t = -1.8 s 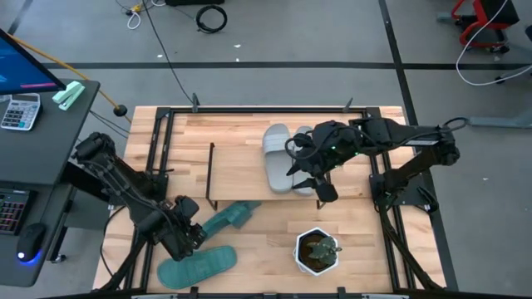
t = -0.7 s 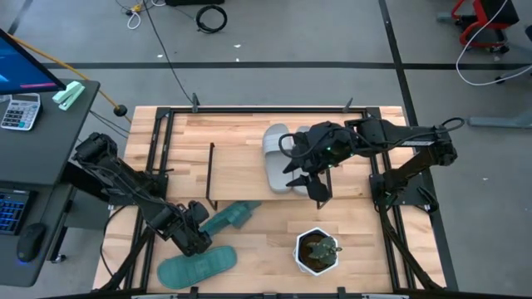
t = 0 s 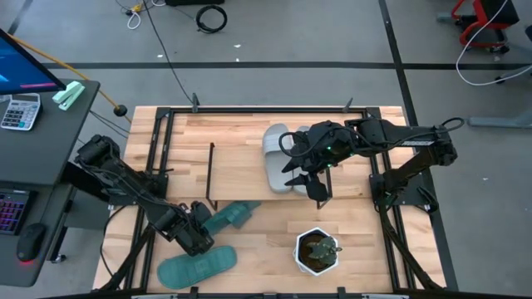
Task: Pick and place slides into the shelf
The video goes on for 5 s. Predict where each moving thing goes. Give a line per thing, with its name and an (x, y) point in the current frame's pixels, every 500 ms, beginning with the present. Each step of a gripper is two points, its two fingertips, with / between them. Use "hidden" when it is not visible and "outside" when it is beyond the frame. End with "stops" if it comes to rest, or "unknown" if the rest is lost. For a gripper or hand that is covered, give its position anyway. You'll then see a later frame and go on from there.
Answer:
teal slide sandal: (229, 218) (226, 228) (219, 222) (228, 209) (240, 193) (243, 170) (241, 152) (235, 133) (233, 126) (234, 128) (236, 133)
robot's left gripper: (202, 227)/(206, 233) (197, 238)/(199, 242) (183, 230)/(185, 234) (186, 216)/(187, 222) (201, 190)/(202, 195) (207, 159)/(207, 165) (207, 141)/(208, 146) (198, 121)/(199, 127) (197, 122)/(198, 127) (197, 119)/(198, 125) (202, 125)/(202, 130)
robot's right gripper: (285, 186)/(282, 173) (285, 186)/(282, 173) (285, 185)/(282, 173) (283, 191)/(280, 179) (279, 184)/(274, 171) (276, 167)/(273, 155) (278, 157)/(275, 145) (284, 124)/(283, 110) (275, 123)/(275, 111) (267, 134)/(267, 121) (260, 125)/(260, 111)

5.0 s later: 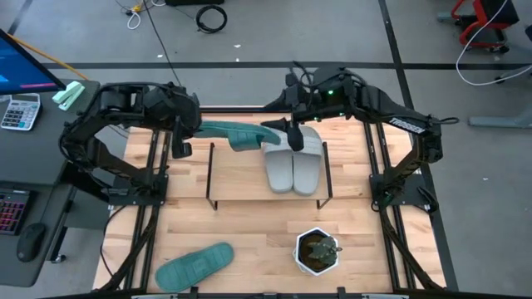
teal slide sandal: (236, 133) (242, 158) (249, 170) (249, 175) (248, 197) (245, 203) (246, 188) (246, 177) stops
robot's left gripper: (202, 125)/(202, 130) (208, 147)/(207, 152) (217, 157)/(217, 162) (218, 163)/(217, 168) (211, 183)/(209, 187) (210, 196)/(209, 199) (215, 162)/(214, 165) stops
robot's right gripper: (260, 125)/(260, 111) (262, 136)/(261, 124) (275, 159)/(273, 149) (272, 167)/(270, 157) (272, 165)/(271, 156) (281, 179)/(278, 172) (277, 182)/(274, 175) (281, 179)/(277, 172) (277, 175)/(273, 169) (258, 165)/(255, 159) (255, 176)/(251, 171)

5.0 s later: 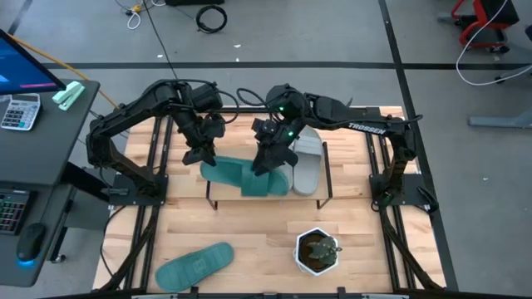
teal slide sandal: (245, 175) (245, 174) (244, 172) (244, 171) (244, 168) (244, 159) (249, 119) (275, 97) (306, 98) (274, 107) (252, 115)
robot's left gripper: (215, 162)/(214, 165) (215, 162)/(214, 165) (215, 159)/(214, 163) (215, 159)/(214, 162) (215, 157)/(214, 160) (218, 132)/(217, 144) (194, 84)/(200, 94) (194, 90)/(200, 97) (192, 75)/(197, 81) (189, 102)/(192, 109) (167, 128)/(168, 133)
robot's right gripper: (255, 176)/(251, 171) (250, 168)/(246, 158) (258, 168)/(255, 151) (249, 174)/(249, 158) (247, 167)/(247, 163) (249, 156)/(249, 152) (253, 108)/(256, 104) (282, 96)/(286, 92) (318, 100)/(322, 101) (276, 112)/(280, 113) (258, 114)/(262, 115)

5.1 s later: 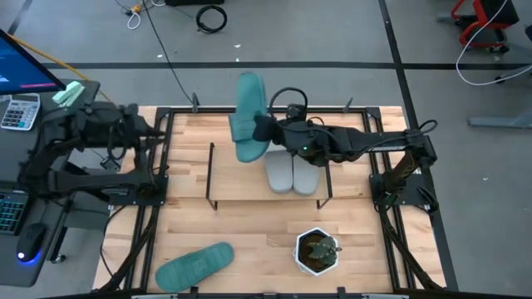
teal slide sandal: (250, 117) (240, 148) (247, 168) (250, 176) (249, 177) (248, 178) (248, 180) (247, 183) (247, 184) (247, 180) (247, 179)
robot's left gripper: (170, 135)/(170, 139) (185, 135)/(186, 137) (186, 135)/(187, 137) (192, 134)/(192, 136) (196, 132)/(197, 133) stops
robot's right gripper: (255, 118)/(259, 119) (244, 145)/(249, 146) (251, 164)/(256, 166) (256, 172)/(260, 174) (254, 174)/(257, 176) (254, 174)/(258, 177) (254, 175)/(257, 178) (252, 180)/(255, 183) (252, 181)/(257, 186) (253, 178)/(257, 182) (252, 175)/(257, 180)

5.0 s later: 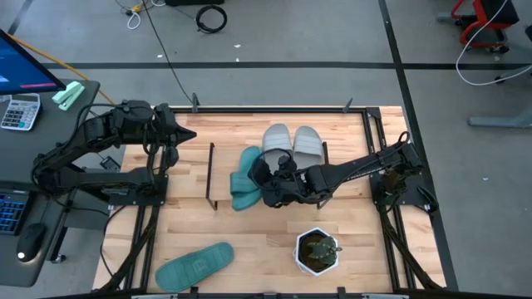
robot's left gripper: (197, 134)/(197, 135) (197, 134)/(197, 135) (197, 134)/(197, 136) (197, 134)/(197, 135) (198, 141)/(198, 142) (212, 166)/(211, 170) (227, 174)/(223, 183) (230, 180)/(226, 189) stops

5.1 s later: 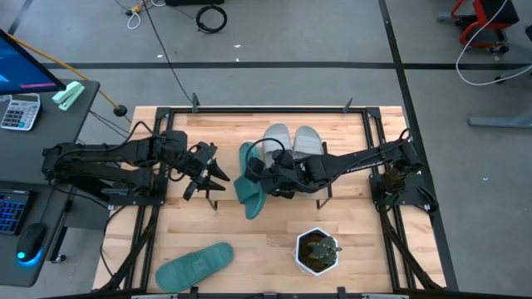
robot's left gripper: (230, 181)/(226, 189) (229, 181)/(225, 189) (228, 182)/(225, 190) (228, 182)/(225, 190) (228, 182)/(225, 190) (227, 183)/(224, 190) (227, 183)/(224, 190) (227, 183)/(224, 190) (230, 178)/(226, 187) (247, 182)/(242, 195) (253, 172)/(251, 185)
robot's right gripper: (247, 174)/(261, 182) (247, 174)/(261, 182) (247, 175)/(261, 183) (252, 179)/(266, 186) (247, 178)/(261, 185) (250, 180)/(265, 187) (255, 179)/(270, 184) (265, 177)/(279, 181) (265, 179)/(280, 180) (260, 178)/(274, 178) (261, 186)/(274, 184)

